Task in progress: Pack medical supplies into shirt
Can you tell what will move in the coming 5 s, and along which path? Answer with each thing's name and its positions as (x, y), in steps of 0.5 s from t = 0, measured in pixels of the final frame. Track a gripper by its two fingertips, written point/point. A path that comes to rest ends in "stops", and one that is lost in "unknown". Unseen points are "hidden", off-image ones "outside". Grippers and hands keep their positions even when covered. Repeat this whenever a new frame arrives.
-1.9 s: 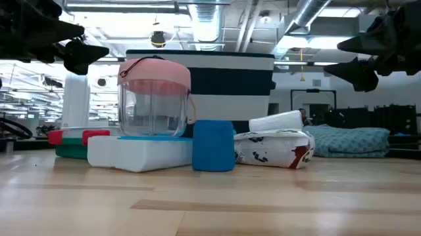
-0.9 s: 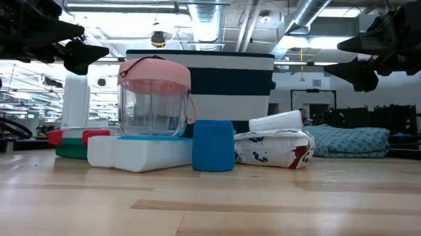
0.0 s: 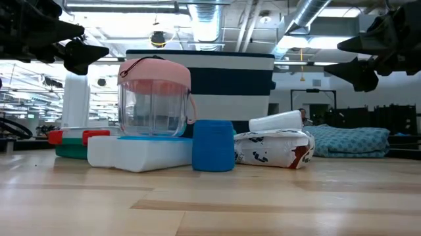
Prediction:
robot's right gripper: (336, 50)/(324, 70) (336, 50)/(324, 70) (337, 26)/(324, 54) (332, 20)/(323, 52) (336, 5)/(325, 36) (296, 16)/(297, 41) (279, 50)/(278, 68) (265, 92)/(265, 102) (272, 116)/(269, 121) stops

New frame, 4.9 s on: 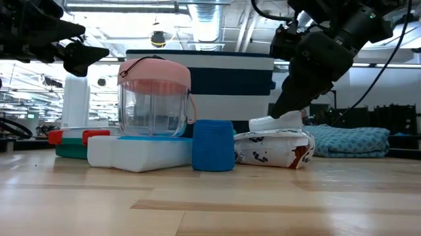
white gauze roll: (276, 122) (276, 122) (275, 123) (267, 112) (236, 66) (214, 5) hidden hidden hidden hidden hidden
robot's right gripper: (272, 116)/(270, 122) (278, 124)/(275, 127) (279, 124)/(277, 127) (277, 124)/(277, 125) (237, 63)/(237, 65) (218, 10)/(219, 10) (224, 42)/(226, 43) (216, 59)/(221, 62) (222, 41)/(227, 47) (259, 16)/(254, 32) (237, 39)/(233, 54)

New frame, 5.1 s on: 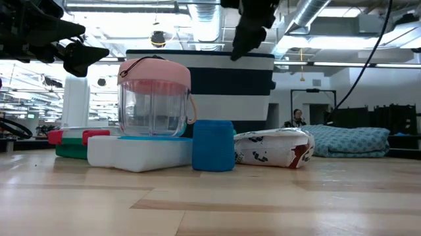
green bandage roll: (226, 139) (226, 139) (226, 139) (226, 139) (226, 139) (226, 138) (226, 138) (231, 137) (226, 95) (216, 50) (219, 48)
robot's right gripper: (235, 47)/(232, 60) (228, 80)/(228, 88) (222, 109)/(225, 113) (221, 114)/(224, 116) (221, 127)/(223, 129) (222, 134)/(223, 134) (222, 142)/(223, 140) (228, 147)/(228, 145) (227, 109)/(227, 109) (211, 25)/(211, 25) (220, 39)/(221, 39)

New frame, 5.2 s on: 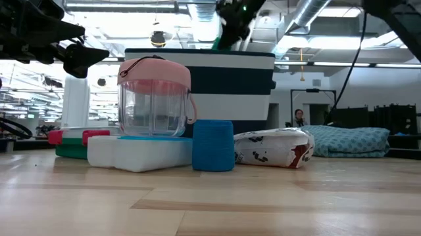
robot's right gripper: (218, 51)/(218, 52) (213, 69)/(216, 70) (217, 70)/(219, 72) (223, 80)/(225, 83) (222, 83)/(224, 83) (216, 82)/(217, 82) (219, 83)/(220, 84) (214, 87)/(218, 90) (220, 87)/(223, 88) (232, 82)/(221, 80) (223, 78)/(216, 72)

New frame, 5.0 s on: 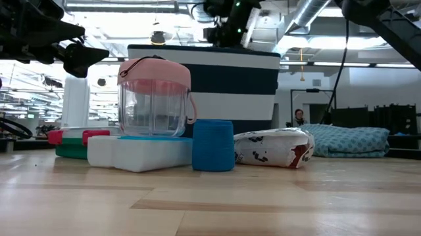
robot's right gripper: (223, 78)/(216, 72) (223, 64)/(221, 57) (229, 10)/(233, 18) (247, 0)/(243, 21) (230, 30)/(225, 52) (223, 49)/(217, 71) (217, 99)/(215, 109) (217, 100)/(213, 108) (224, 132)/(217, 135) (222, 158)/(218, 156) (211, 154)/(210, 153)

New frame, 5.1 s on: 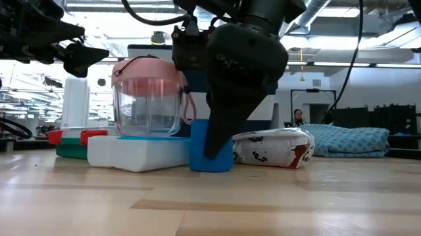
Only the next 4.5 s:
blue bandage roll: (211, 146) (216, 145) (240, 121) (238, 53) (218, 15) (216, 36) (218, 46) hidden hidden hidden
robot's left gripper: (107, 53)/(84, 34) (107, 53)/(84, 34) (107, 53)/(84, 34) (107, 53)/(84, 34) (106, 56)/(85, 29) (94, 36)/(55, 2) (99, 41)/(65, 9) (99, 41)/(65, 10) stops
robot's right gripper: (209, 153)/(209, 153) (216, 154)/(216, 155) (239, 126)/(237, 130) (241, 53)/(237, 60) (214, 16)/(215, 19) (211, 38)/(214, 39) (214, 47)/(218, 49) (213, 44)/(218, 48) (222, 23)/(215, 31) (210, 9)/(198, 18)

